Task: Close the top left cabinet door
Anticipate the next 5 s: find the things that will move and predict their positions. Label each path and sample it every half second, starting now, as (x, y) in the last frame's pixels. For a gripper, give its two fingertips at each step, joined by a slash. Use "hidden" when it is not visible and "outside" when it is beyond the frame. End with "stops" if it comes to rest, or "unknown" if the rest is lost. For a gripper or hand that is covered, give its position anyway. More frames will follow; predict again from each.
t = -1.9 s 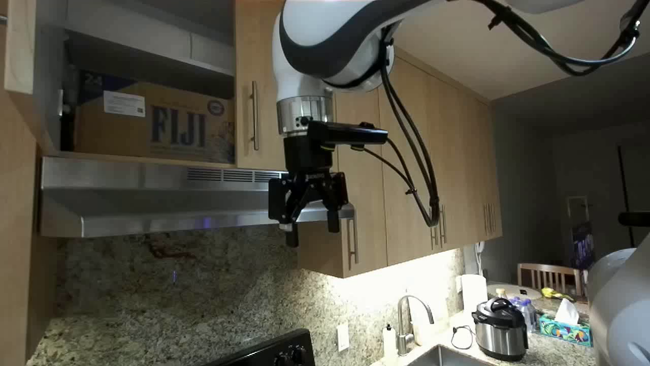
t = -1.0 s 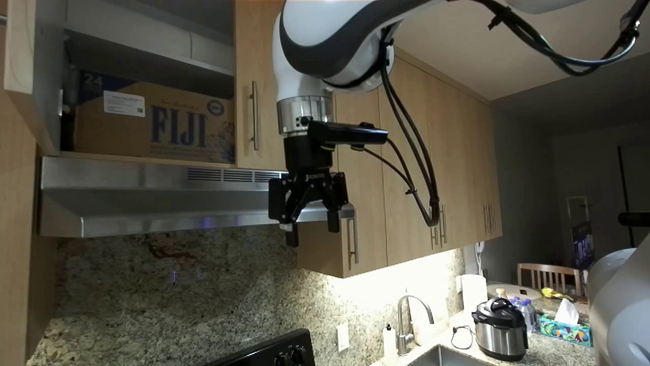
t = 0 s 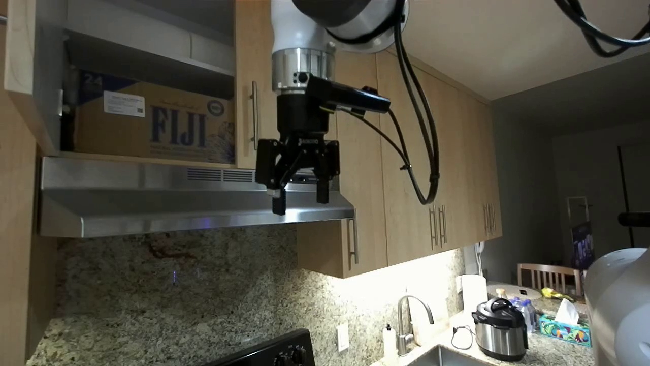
wooden cabinet door: (36, 53) (36, 53) (36, 53) (36, 53) (36, 53) (36, 53) (36, 53) (36, 53) (36, 53) (50, 51) (73, 52)
gripper: (322, 202)/(281, 212) (314, 159)/(272, 168) (295, 110)/(247, 112) (252, 44)/(193, 31) (211, 5)/outside outside outside outside outside outside outside

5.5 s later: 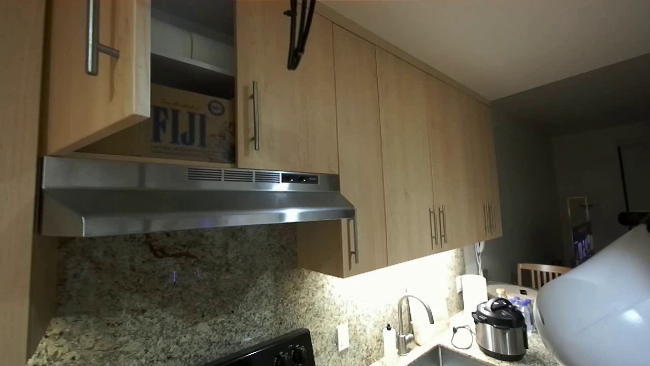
wooden cabinet door: (95, 53) (120, 56) (131, 58) (138, 60) (141, 62) (141, 62) (141, 62) (141, 62) (142, 62) (145, 64) (146, 66)
gripper: outside outside (251, 18)/(201, 4) (272, 20)/(226, 6) (279, 35)/(235, 24) (257, 3)/outside (235, 14)/outside (229, 41)/(174, 31) (225, 53)/(175, 46) (231, 66)/(185, 59) (245, 82)/(203, 76)

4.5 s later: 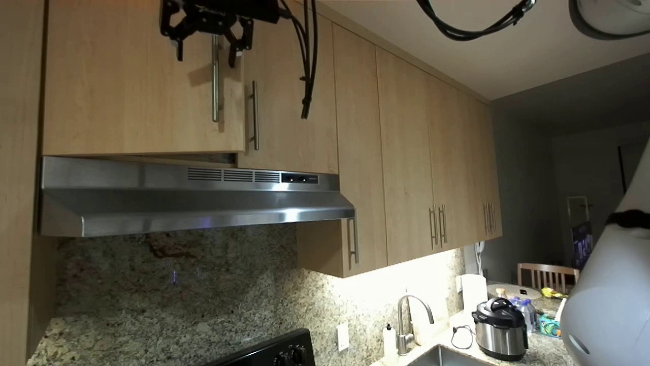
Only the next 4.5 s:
gripper: (230, 65)/(183, 58) (244, 81)/(202, 75) (245, 94)/(205, 89) (246, 94)/(205, 89) (253, 107)/(211, 103) (274, 128)/(228, 124) (322, 165)/(279, 172) (352, 197)/(318, 212) (375, 228)/(346, 243) (380, 241)/(347, 251)

